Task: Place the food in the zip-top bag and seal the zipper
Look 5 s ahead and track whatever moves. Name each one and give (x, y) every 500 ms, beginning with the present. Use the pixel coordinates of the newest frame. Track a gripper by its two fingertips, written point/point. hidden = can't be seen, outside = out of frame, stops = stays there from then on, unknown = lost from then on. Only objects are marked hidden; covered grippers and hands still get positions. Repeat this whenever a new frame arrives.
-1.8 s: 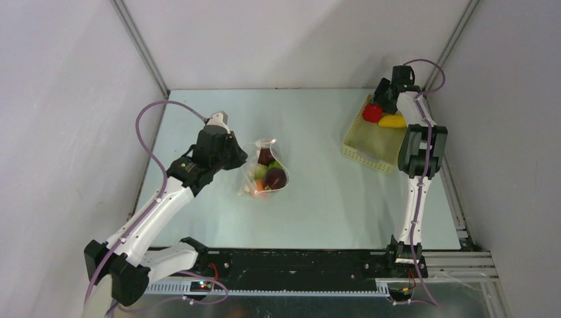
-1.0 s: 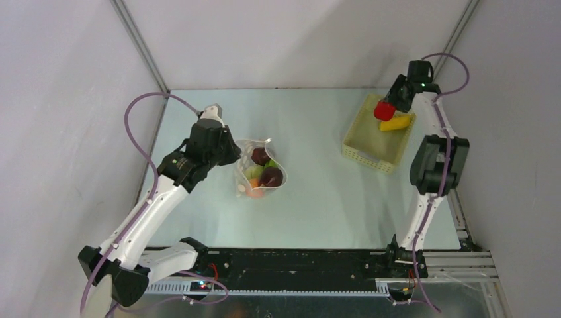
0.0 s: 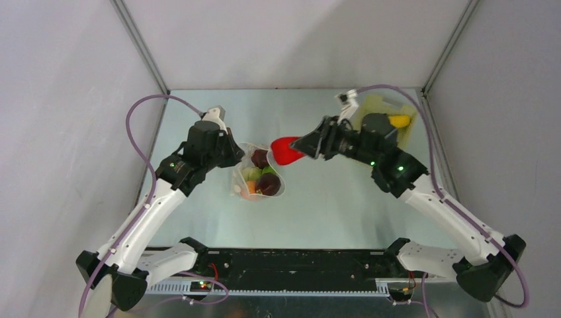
red bell pepper: (287, 150) (263, 163) (257, 167) (258, 168) (257, 168) (256, 168) (256, 168) (257, 169) (259, 168) stops
right gripper: (290, 144)/(296, 152) (263, 156)/(270, 163) (256, 161)/(262, 174) (252, 160)/(258, 176) (250, 159)/(259, 176) (249, 157)/(261, 176) (281, 140)/(295, 156) (335, 114)/(349, 125) (375, 113)/(386, 129) (375, 109)/(392, 132) (379, 111)/(394, 137)

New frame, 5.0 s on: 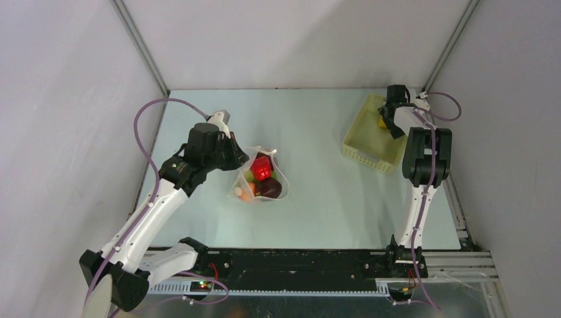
yellow corn cob: (394, 122) (395, 123) (394, 126) (393, 114) (328, 121) (289, 176) (269, 191) (264, 175) (260, 180) stops
right gripper: (380, 111)/(394, 137) (383, 113)/(393, 133) (385, 118)/(393, 134) (386, 107)/(393, 122) (321, 126)/(334, 140) (292, 170)/(291, 186) (273, 182)/(268, 196) (263, 169)/(262, 179) (256, 174)/(258, 187) (251, 179)/(258, 194) (261, 170)/(275, 186)

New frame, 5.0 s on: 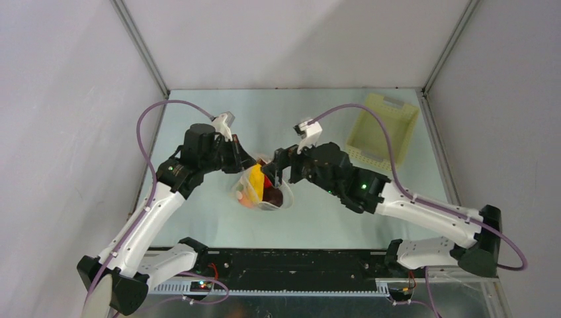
clear zip-top bag: (262, 183) (262, 183) (263, 184) (270, 187) (284, 194) (294, 200) (296, 204) (298, 207) stops
red bell pepper: (265, 177) (265, 177) (267, 176) (278, 178) (296, 184) (303, 188) (305, 192) (307, 195) stops
yellow corn cob: (257, 183) (257, 184) (257, 185) (262, 190) (274, 198) (284, 200) (285, 202) stops
dark purple round fruit: (273, 197) (273, 197) (273, 197) (276, 201) (286, 209) (297, 213) (298, 216) (299, 219) stops
orange fruit: (246, 199) (246, 199) (246, 199) (254, 204) (270, 212) (280, 214) stops
left gripper: (256, 164)/(257, 162) (257, 164)/(258, 162) (258, 165)/(259, 162) (265, 167)/(266, 164) (281, 174)/(282, 171) (293, 182)/(295, 179) (292, 185)/(294, 183) (290, 187)/(293, 186) stops
right gripper: (262, 169)/(277, 185) (269, 178)/(281, 193) (279, 179)/(285, 189) (287, 181)/(290, 185) (297, 185)/(299, 188) (308, 187)/(310, 191) (319, 184)/(331, 197) (336, 177)/(345, 201) (337, 174)/(336, 203) (330, 181)/(332, 204) (325, 187)/(327, 200)

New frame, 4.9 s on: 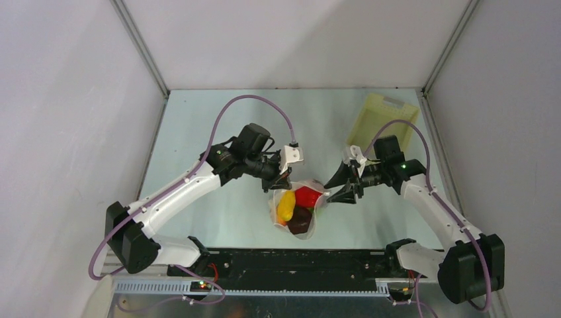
red bell pepper: (306, 197) (306, 197) (306, 199) (306, 205) (307, 206) (309, 206) (313, 205) (313, 208) (312, 213) stops
dark purple round fruit: (299, 221) (296, 221) (292, 221) (286, 221) (283, 221) (286, 220) (292, 222) stops
dark red fruit: hidden (318, 199) (322, 204) (329, 214) (330, 218) (330, 217) (335, 209) (336, 212) (336, 217) stops
green leafy vegetable: (312, 212) (310, 212) (309, 217) (307, 228) (306, 230) (308, 229) (315, 226) (316, 228) (315, 232) stops
left gripper: (289, 189)/(292, 187) (289, 188)/(292, 186) (290, 188)/(290, 179) (292, 190)/(287, 162) (300, 201)/(300, 172) (302, 206)/(303, 186) (302, 207)/(303, 198) (301, 202)/(302, 200) (300, 207)/(302, 206) (299, 209)/(300, 207) (302, 207)/(301, 198)
right gripper: (325, 186)/(327, 200) (326, 190)/(328, 197) (321, 191)/(323, 194) (313, 191)/(315, 195) (310, 191)/(312, 195) (314, 189)/(315, 193) (318, 188)/(320, 192) (320, 191)/(322, 196) (319, 195)/(316, 211) (313, 196)/(314, 208) (315, 198)/(315, 204)

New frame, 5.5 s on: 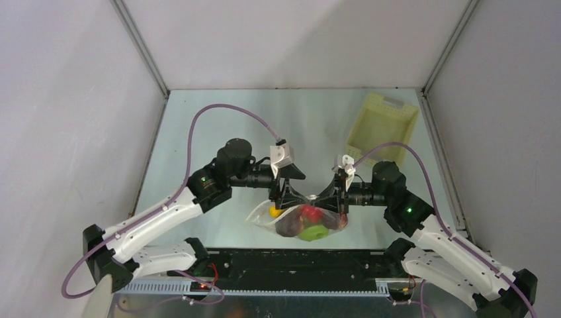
clear zip-top bag: (300, 218) (299, 218) (298, 218) (298, 219) (298, 219) (298, 218) (305, 215) (308, 213) (313, 208) (320, 207) (325, 204)
red bell pepper: (311, 213) (311, 213) (311, 213) (310, 214) (310, 214) (310, 214) (315, 210) (320, 207) (323, 201) (330, 199) (335, 196)
yellow corn cob: (283, 209) (283, 208) (283, 208) (283, 209) (283, 208) (282, 207) (290, 204) (293, 205) (300, 204) (305, 203) (308, 204)
dark purple round fruit: (288, 225) (288, 223) (287, 223) (287, 224) (286, 224) (286, 223) (292, 220) (297, 222) (303, 217) (310, 216) (316, 213)
dark red fruit: (335, 220) (335, 220) (334, 222) (334, 223) (334, 223) (334, 223) (341, 222) (344, 216) (346, 205) (348, 204) (351, 202)
green leafy vegetable: (313, 233) (312, 233) (310, 234) (310, 235) (310, 235) (309, 234) (316, 232) (322, 230) (328, 221) (332, 220) (337, 218)
left gripper: (309, 202)/(305, 177) (313, 201)/(313, 182) (312, 199)/(315, 189) (313, 199)/(316, 191) (315, 198)/(316, 194) (316, 196)/(317, 193) (313, 195)/(315, 193) (308, 198)/(310, 195) (301, 204)/(303, 201) (298, 208)/(300, 206) (295, 211)/(297, 209)
right gripper: (315, 199)/(315, 203) (315, 199)/(315, 203) (315, 199)/(315, 203) (314, 199)/(314, 204) (314, 199)/(314, 203) (315, 197)/(315, 201) (317, 194)/(318, 197) (321, 191)/(321, 195) (331, 185)/(331, 188) (337, 181)/(337, 185) (343, 177)/(344, 180)

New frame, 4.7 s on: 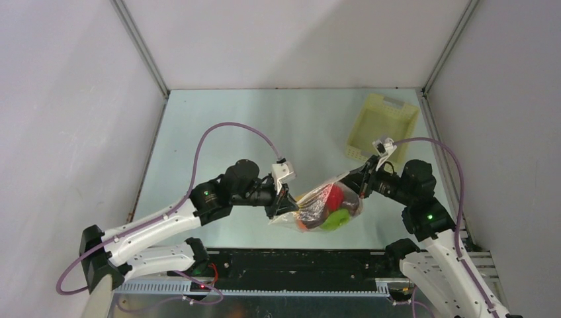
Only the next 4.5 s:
clear zip-top bag: (323, 206) (327, 202) (330, 199) (330, 199) (324, 205) (319, 210) (308, 197) (287, 179) (214, 140) (200, 136)
red bell pepper: (333, 198) (337, 195) (339, 192) (338, 192) (335, 198) (327, 203) (314, 190) (302, 179) hidden hidden
yellow corn cob: (307, 204) (309, 204) (311, 201) (310, 200) (309, 199) (304, 200) (289, 193) (277, 187) hidden hidden
dark purple round fruit: (314, 214) (317, 212) (321, 209) (320, 208) (318, 213) (304, 216) (291, 205) (280, 196) hidden hidden
dark red fruit: (350, 203) (352, 201) (355, 199) (355, 200) (352, 201) (349, 215) (335, 201) (323, 189) hidden (217, 125)
green leafy vegetable: (336, 219) (338, 218) (341, 215) (339, 215) (344, 214) (327, 226) (314, 214) (303, 203) hidden (209, 145)
orange fruit: (304, 222) (309, 221) (311, 217) (309, 216) hidden hidden hidden (277, 206) hidden (176, 137)
left gripper: (297, 209)/(299, 206) (293, 213)/(295, 211) (286, 215)/(288, 213) (282, 214)/(283, 211) (290, 226)/(284, 203) (305, 215)/(298, 189) (294, 197)/(292, 183) (275, 175)/(277, 172) (217, 133)/(220, 131) (202, 124)/(206, 123)
right gripper: (340, 178)/(341, 182) (345, 175)/(346, 177) (351, 172)/(351, 175) (352, 173)/(352, 176) (341, 184)/(342, 188) (331, 185)/(332, 189) (341, 177)/(333, 186) (351, 169)/(335, 183) (361, 168)/(341, 178) (363, 168)/(343, 177)

